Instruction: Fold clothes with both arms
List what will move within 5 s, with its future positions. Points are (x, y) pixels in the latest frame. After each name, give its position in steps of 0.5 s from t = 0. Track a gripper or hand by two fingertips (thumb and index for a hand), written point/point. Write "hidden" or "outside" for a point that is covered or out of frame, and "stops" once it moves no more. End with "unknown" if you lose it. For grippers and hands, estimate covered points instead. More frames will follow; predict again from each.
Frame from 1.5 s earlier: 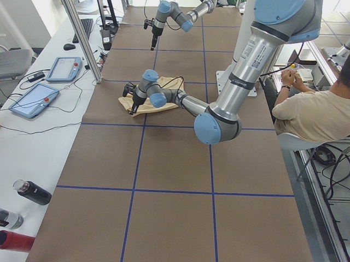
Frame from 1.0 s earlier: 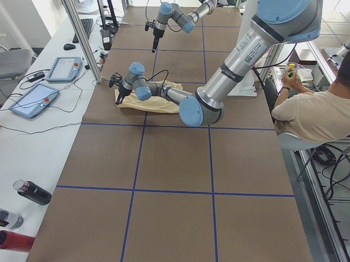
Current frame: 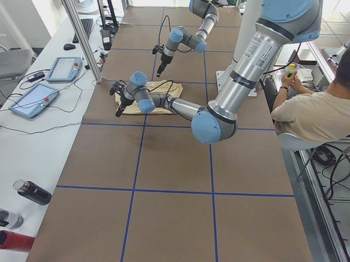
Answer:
pale yellow shirt: (149, 98) (149, 98) (149, 98) (152, 95) (157, 91) (161, 88) stops
hand on the right: (293, 78)/(294, 75) (307, 79)/(309, 75) (321, 80)/(324, 75) (325, 80)/(329, 76) stops
robot's right gripper: (158, 77)/(162, 71) (162, 82)/(164, 77) (164, 84)/(166, 80) (166, 82)/(166, 82) (171, 73)/(171, 73) (179, 72)/(179, 72) (176, 72)/(177, 69) (166, 77)/(168, 69) (162, 82)/(163, 72) (160, 83)/(161, 73) (159, 84)/(160, 73)

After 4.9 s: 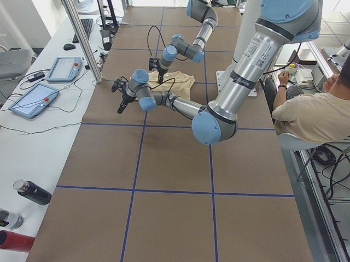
robot's left gripper: (119, 112)/(125, 103) (119, 112)/(125, 103) (119, 112)/(125, 102) (119, 112)/(125, 102) (119, 112)/(125, 102) (119, 112)/(125, 103) (126, 108)/(132, 97) (156, 101)/(160, 89) (179, 102)/(180, 90) (185, 104)/(185, 95) (187, 103)/(187, 98)
robot's right gripper: (159, 84)/(160, 73) (158, 83)/(159, 73) (158, 83)/(158, 72) (157, 82)/(157, 71) (156, 76)/(155, 65) (158, 69)/(157, 59) (162, 65)/(161, 56) (175, 60)/(175, 53) (181, 62)/(182, 56) stops

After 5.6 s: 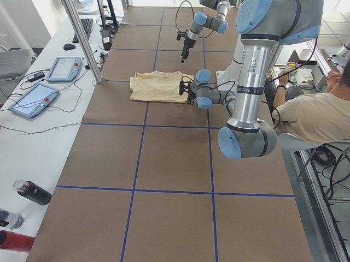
hand on the left: (287, 74)/(285, 71) (287, 74)/(284, 71) (286, 74)/(284, 71) (286, 74)/(284, 70) (286, 74)/(284, 70) (288, 75)/(285, 71) (292, 77)/(290, 73) stops
hand on the right: (329, 77)/(332, 72) outside outside outside outside (299, 82)/(304, 76) (294, 87)/(298, 79) (291, 90)/(296, 81) stops
robot's left gripper: (188, 102)/(188, 98) (188, 99)/(188, 99) (188, 99)/(188, 99) (188, 98)/(188, 98) (189, 97)/(189, 96) stops
robot's right gripper: (182, 63)/(182, 57) (183, 65)/(183, 59) (182, 71)/(185, 66) (183, 76)/(186, 72) (184, 78)/(187, 74) stops

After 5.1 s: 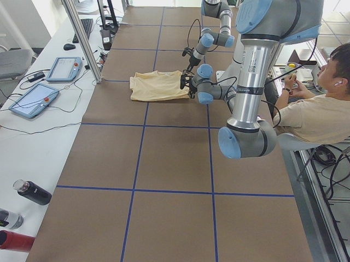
pale yellow shirt: (161, 86) (166, 84) (171, 83) (174, 82) (171, 83) (168, 85) stops
hand on the right: (291, 90)/(296, 81) (291, 86)/(294, 79) (290, 83)/(293, 77) (290, 80)/(291, 75) stops
robot's left gripper: (189, 94)/(189, 94) (192, 85)/(192, 85) (200, 76)/(200, 76) (199, 73)/(199, 73) (183, 78)/(183, 77) (168, 83)/(168, 83) (160, 90)/(160, 89) (155, 92)/(155, 88) (148, 94)/(151, 84) stops
robot's right gripper: (186, 76)/(186, 76) (188, 71)/(188, 71) (197, 62)/(197, 62) (192, 59)/(193, 59) (176, 60)/(176, 60) (166, 63)/(166, 63) (159, 68)/(159, 68) (155, 68)/(157, 64) (158, 71)/(161, 64) (164, 76)/(165, 72) (160, 71)/(160, 71)

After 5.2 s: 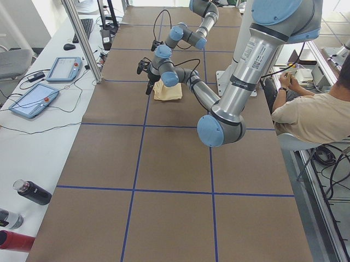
robot's left gripper: (147, 94)/(151, 84) (148, 94)/(151, 83) (148, 93)/(152, 83) (151, 92)/(155, 81) (148, 101)/(155, 91) (137, 137)/(149, 126) (146, 176)/(154, 159) (158, 188)/(164, 169) (162, 188)/(167, 169) stops
robot's right gripper: (157, 69)/(157, 69) (150, 74)/(150, 73) (146, 75)/(147, 70) (144, 65)/(147, 58) (152, 38)/(152, 31) (164, 17)/(163, 11) (181, 4)/outside (187, 4)/outside (182, 5)/outside stops

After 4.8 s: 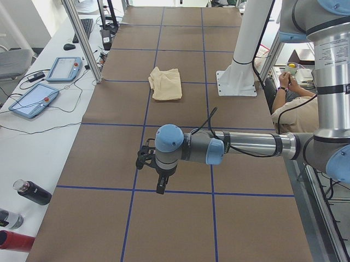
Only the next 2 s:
robot's left gripper: (162, 190)/(168, 170) (163, 191)/(168, 171) (164, 192)/(169, 172) (166, 194)/(171, 175) (169, 199)/(173, 179)

